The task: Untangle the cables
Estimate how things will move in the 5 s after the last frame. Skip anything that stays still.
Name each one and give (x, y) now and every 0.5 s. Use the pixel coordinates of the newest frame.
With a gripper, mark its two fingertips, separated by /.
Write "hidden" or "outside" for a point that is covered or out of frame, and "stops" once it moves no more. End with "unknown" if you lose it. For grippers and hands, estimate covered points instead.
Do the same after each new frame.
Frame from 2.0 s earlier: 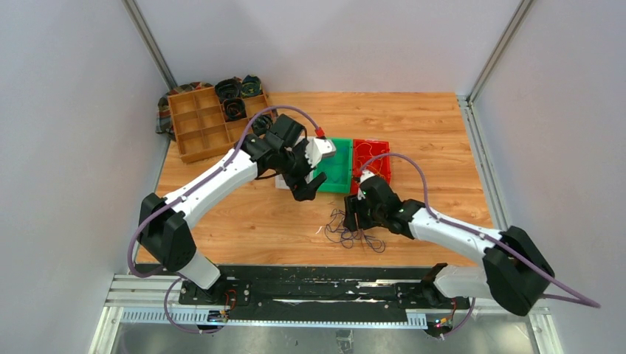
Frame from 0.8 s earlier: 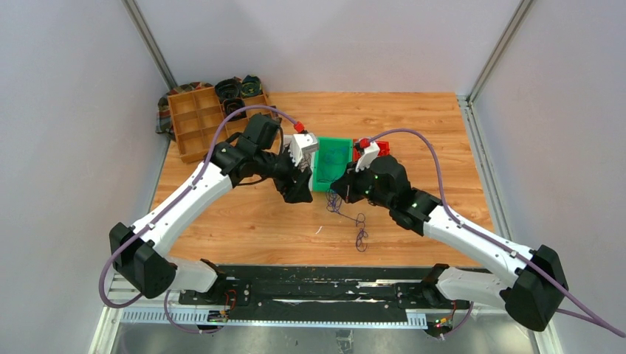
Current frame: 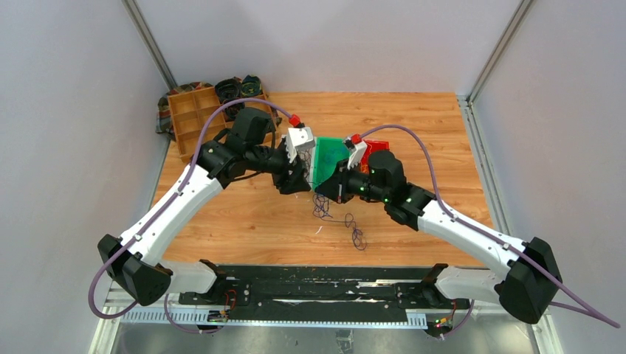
thin dark blue cable: (322, 206) (318, 207) (313, 200) (304, 185) (303, 172) (333, 144) (319, 151) (330, 166) stops
thin dark blue cable: (352, 229) (350, 229) (343, 224) (337, 232) stops
robot's left gripper: (307, 172)/(311, 188) (308, 183)/(308, 185) (303, 172)/(303, 172) (295, 166)/(295, 166) (293, 156)/(293, 156) (283, 150)/(295, 174) (257, 140)/(277, 165) (256, 145)/(274, 172) (258, 146)/(275, 174) (257, 157)/(272, 185) (257, 161)/(271, 189)
robot's right gripper: (315, 190)/(316, 190) (310, 192)/(310, 192) (316, 190)/(324, 186) (299, 189)/(312, 173) (301, 182)/(302, 182) (319, 157)/(320, 156) (319, 155)/(319, 155) (322, 163)/(339, 158) (326, 159)/(346, 152) (348, 231)/(363, 223) (347, 228)/(350, 227)

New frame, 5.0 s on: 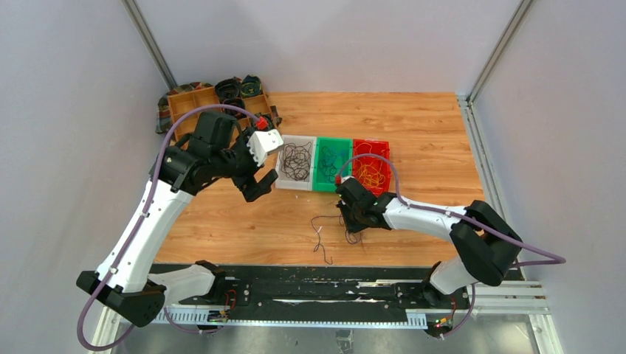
thin dark blue cable: (335, 233) (328, 215) (334, 167) (333, 147) (332, 159) (332, 163) (333, 162) (336, 163) stops
robot's left gripper: (257, 161)/(271, 189) (255, 165)/(270, 193) (253, 165)/(269, 192) (251, 162)/(269, 188) (249, 159)/(268, 185) (248, 157)/(267, 183) (247, 156)/(266, 182) (244, 154)/(265, 179) (240, 150)/(261, 172) (229, 157)/(253, 172) (225, 176)/(250, 184)
robot's right gripper: (348, 228)/(348, 227) (342, 182)/(343, 181) (348, 134)/(348, 134) (344, 112)/(344, 112) (339, 145)/(339, 145) (333, 154)/(348, 149) (332, 138)/(344, 135) (335, 155)/(343, 152) (328, 154)/(344, 150) (367, 145)/(393, 143) (444, 191)/(471, 204)

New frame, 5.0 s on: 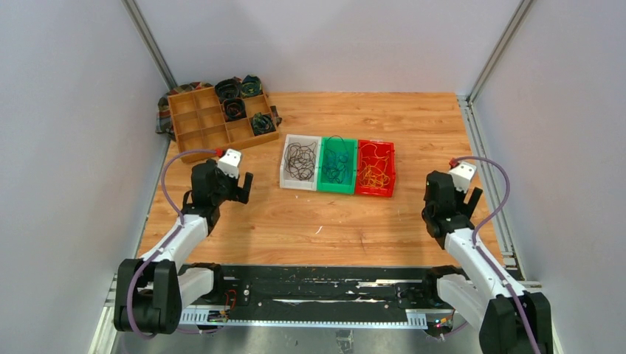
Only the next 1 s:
robot's left gripper: (225, 176)/(250, 185) (225, 180)/(250, 185) (220, 169)/(246, 172)
robot's right gripper: (443, 190)/(470, 202) (442, 189)/(467, 203) (418, 178)/(446, 183)

